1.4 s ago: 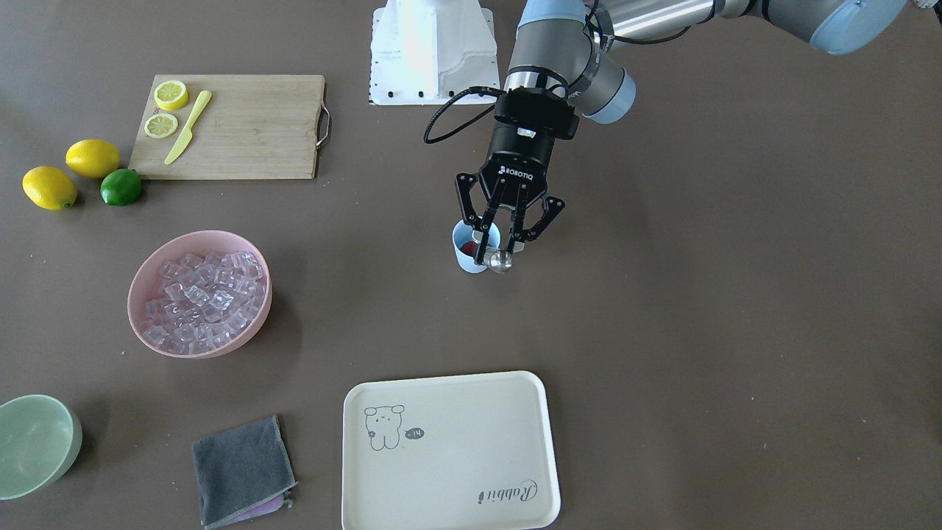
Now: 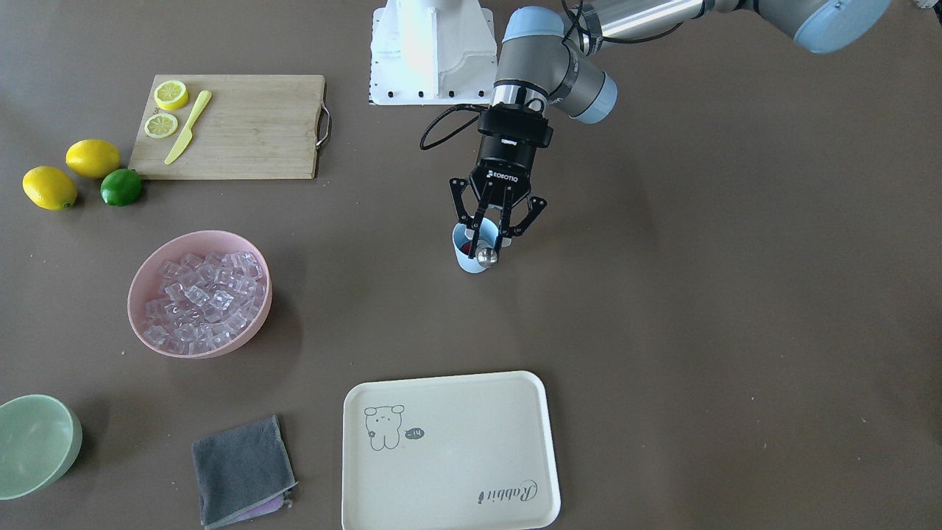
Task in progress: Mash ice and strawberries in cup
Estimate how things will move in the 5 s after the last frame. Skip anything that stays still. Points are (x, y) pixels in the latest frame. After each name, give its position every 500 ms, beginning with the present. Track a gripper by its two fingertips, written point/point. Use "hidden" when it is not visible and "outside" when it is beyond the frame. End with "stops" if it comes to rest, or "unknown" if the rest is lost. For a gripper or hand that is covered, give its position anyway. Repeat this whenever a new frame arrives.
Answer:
steel muddler with black tip: (483, 252) (482, 247) (482, 243) (482, 240) (483, 238) (484, 236) (571, 238) (732, 241) (813, 218) (828, 208) (825, 222)
robot's left gripper: (491, 266)/(472, 262) (488, 268)/(470, 264) (486, 249)/(466, 244) (487, 254)/(469, 249) (487, 258)/(469, 254) (482, 248)/(463, 243) (557, 282)/(536, 274) (755, 285)/(737, 279) (823, 222)/(809, 219) (841, 225)/(828, 224) (839, 244)/(825, 242)

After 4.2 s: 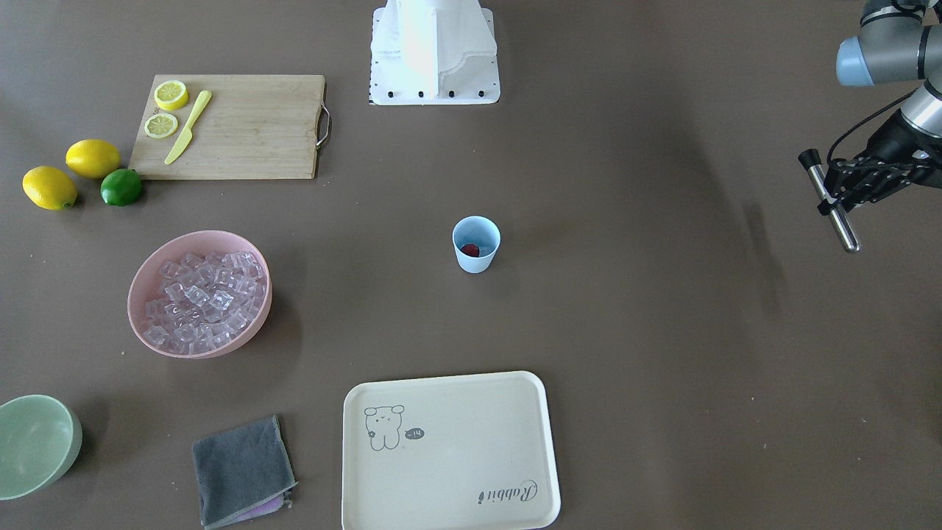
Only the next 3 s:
steel muddler with black tip: (829, 200) (827, 214) (824, 228) (823, 239) stops
robot's left gripper: (834, 215)/(821, 213) (840, 237)/(827, 236) (841, 249)/(820, 247) (881, 265)/(839, 263) (899, 265)/(856, 263) outside/(900, 264) outside/(927, 251)

